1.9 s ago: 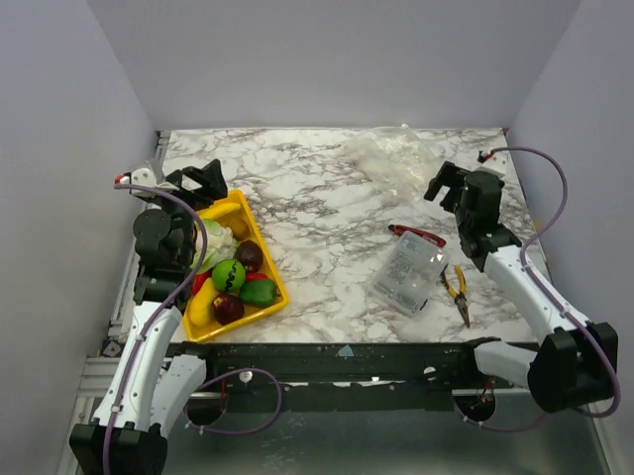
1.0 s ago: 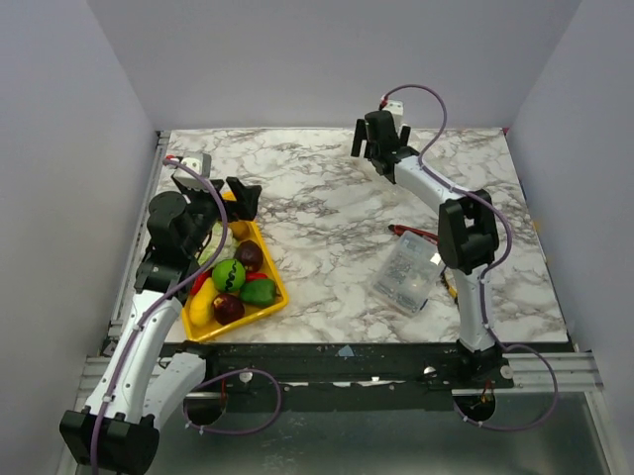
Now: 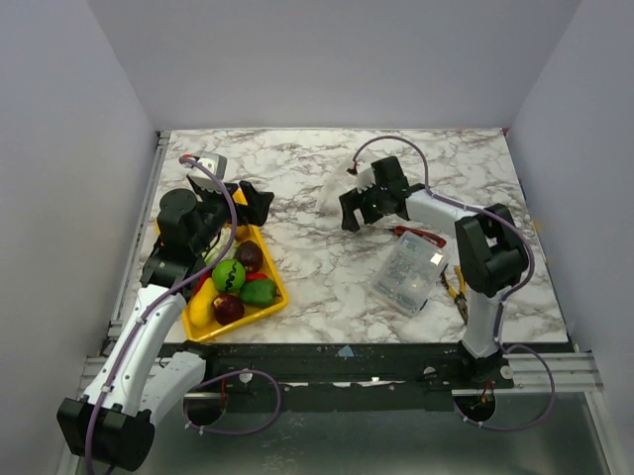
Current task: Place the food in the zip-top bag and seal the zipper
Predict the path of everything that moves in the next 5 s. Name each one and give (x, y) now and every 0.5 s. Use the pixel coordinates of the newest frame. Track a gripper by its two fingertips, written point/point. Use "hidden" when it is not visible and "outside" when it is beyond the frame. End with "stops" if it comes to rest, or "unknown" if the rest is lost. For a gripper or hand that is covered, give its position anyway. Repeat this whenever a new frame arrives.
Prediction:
clear zip-top bag: (357, 186) (362, 186) (368, 186) (371, 186) (361, 185) (347, 190) (337, 198) (333, 202) (329, 203) stops
robot's left gripper: (239, 185)/(273, 192) (242, 186)/(275, 194) (209, 190)/(246, 186) (208, 191)/(245, 187) (213, 190)/(250, 186) (272, 212)/(295, 207) (300, 224)/(315, 218) (312, 213)/(313, 213) (317, 208)/(317, 208) stops
robot's right gripper: (343, 226)/(364, 213) (328, 188)/(360, 187) (322, 192)/(348, 187) (327, 188)/(344, 183) (338, 194)/(338, 194) (338, 191)/(338, 191) (333, 200)/(333, 200) (334, 201)/(335, 200) (317, 199)/(341, 192) (318, 200)/(341, 192) (329, 186)/(331, 185)

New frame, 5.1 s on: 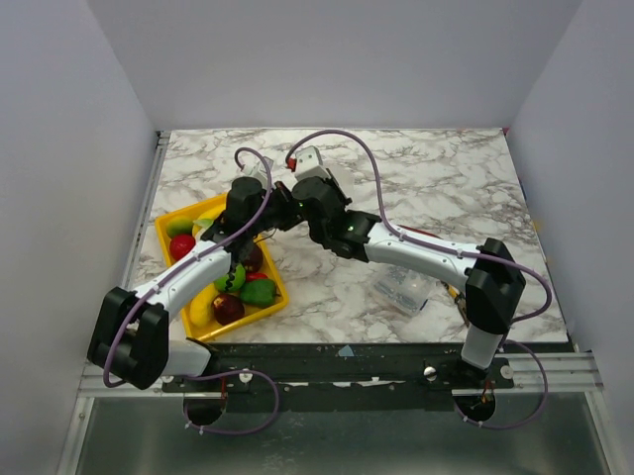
small green striped watermelon: (229, 276) (229, 276) (229, 276) (229, 276) (229, 276) (231, 272) (242, 254) (278, 237) (300, 229) (308, 223) (327, 220)
robot's left gripper: (319, 209)/(319, 209) (310, 213)/(310, 213) (306, 218)/(311, 216) (253, 225)/(282, 222) (206, 272)/(237, 254) (209, 279)/(238, 262) (216, 266)/(237, 255) (270, 228)/(287, 229) (294, 225)/(308, 223) (300, 219)/(315, 213) (297, 219)/(318, 208)
robot's right gripper: (332, 181)/(332, 181) (348, 167)/(348, 167) (342, 168)/(342, 168) (336, 178)/(336, 178) (334, 182)/(334, 182) (332, 185)/(332, 185) (331, 186)/(331, 186) (328, 189)/(328, 189) (323, 192)/(323, 192) stops

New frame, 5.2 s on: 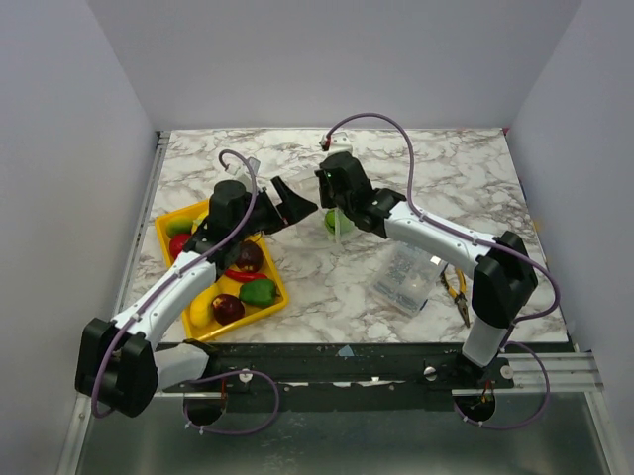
white cauliflower with green leaves: (211, 245) (211, 245) (211, 245) (211, 246) (212, 244) (224, 232) (269, 223) (307, 228) (300, 222) (298, 222) (309, 226)
robot's left gripper: (294, 215)/(316, 206) (251, 223)/(283, 220) (191, 244)/(225, 232) (191, 239)/(223, 223) (204, 240)/(217, 234) (196, 226)/(204, 222) (267, 223)/(271, 221) (291, 224)/(296, 221) (284, 216)/(289, 210) (282, 221)/(287, 215) (284, 223)/(309, 205)
robot's right gripper: (322, 188)/(322, 188) (326, 191)/(326, 191) (327, 193)/(327, 193) (327, 192)/(327, 192) (328, 192)/(328, 192) (328, 194)/(328, 194) (324, 195)/(324, 195) (316, 193)/(316, 193) (306, 200)/(306, 200) (294, 202)/(294, 202) (310, 196)/(310, 196)

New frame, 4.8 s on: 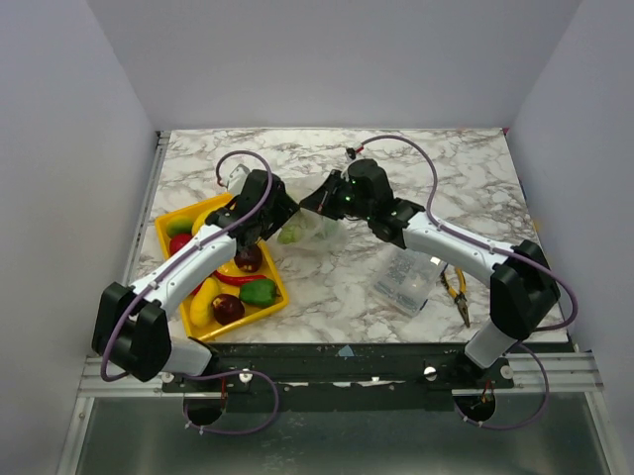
clear zip-top bag: (315, 213) (328, 220) (332, 221) (336, 216) (336, 213) (336, 213) (350, 210) (331, 204) (326, 226) (336, 197) (334, 208)
small green striped watermelon: (332, 211) (343, 213) (347, 213) (347, 218) (346, 219) (344, 220) (361, 213) (332, 204) (324, 218) (323, 189) (319, 208)
white cauliflower with green leaves: (299, 224) (323, 230) (330, 230) (337, 229) (338, 229) (336, 230) (349, 227) (335, 226) (326, 243) (339, 213) (337, 232)
robot's left gripper: (279, 222)/(296, 206) (272, 217)/(298, 207) (291, 256)/(309, 251) (318, 226)/(318, 226) (324, 203)/(324, 203) (324, 219)/(324, 219) (326, 229)/(326, 229) (318, 216)/(318, 216) (311, 229)/(311, 229) (306, 211)/(306, 211) (309, 215)/(309, 215)
robot's right gripper: (302, 203)/(302, 203) (316, 196)/(316, 196) (320, 191)/(320, 191) (331, 189)/(331, 189) (358, 166)/(358, 166) (353, 180)/(353, 180) (345, 161)/(345, 161) (340, 160)/(340, 160) (347, 199)/(347, 199) (348, 160)/(348, 160) (346, 171)/(346, 171)

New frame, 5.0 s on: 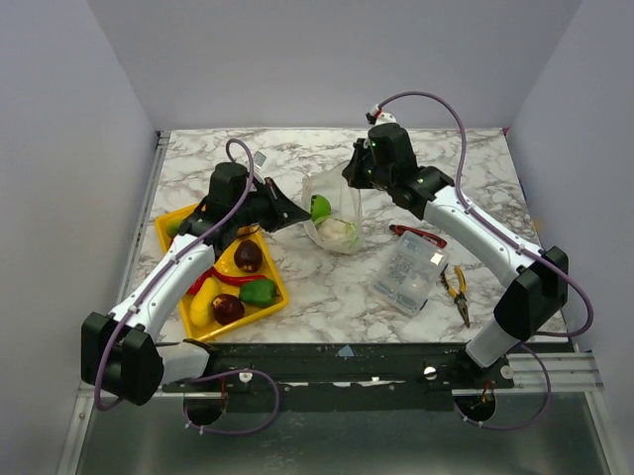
small green striped watermelon: (318, 209) (332, 202) stops
dark red apple: (249, 256) (249, 256) (249, 256) (249, 256) (249, 257) (251, 258) (250, 259) (249, 256) (250, 228) (311, 208) (323, 188)
robot's left gripper: (309, 215)/(309, 215) (291, 221)/(308, 214) (236, 259)/(262, 247) (218, 269)/(247, 256) (232, 250)/(261, 245) (237, 258)/(263, 250) (235, 265)/(259, 257) (237, 260)/(259, 252) (234, 235)/(256, 230) (301, 210)/(315, 212) (310, 193)/(327, 193)

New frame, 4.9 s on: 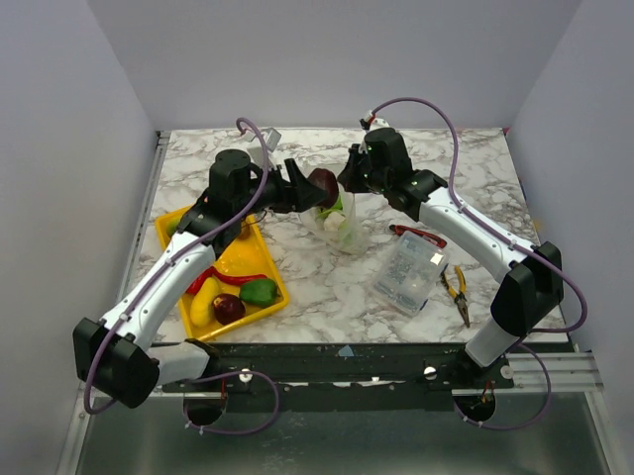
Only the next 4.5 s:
dark red apple: (322, 188) (326, 189) (322, 202) (322, 202) (322, 202) (322, 202) (322, 202) (322, 202) (322, 203) hidden
green bell pepper: (259, 292) (259, 292) (259, 292) (259, 292) (259, 292) (257, 293) (256, 272) (288, 232) (323, 209) (329, 211)
robot's left gripper: (308, 192)/(325, 193) (306, 189)/(330, 187) (281, 188)/(313, 188) (251, 254)/(283, 251) (241, 287)/(275, 282) (241, 292)/(273, 290) (236, 274)/(268, 270) (263, 227)/(290, 225) (311, 205)/(332, 199) (311, 208)/(335, 209)

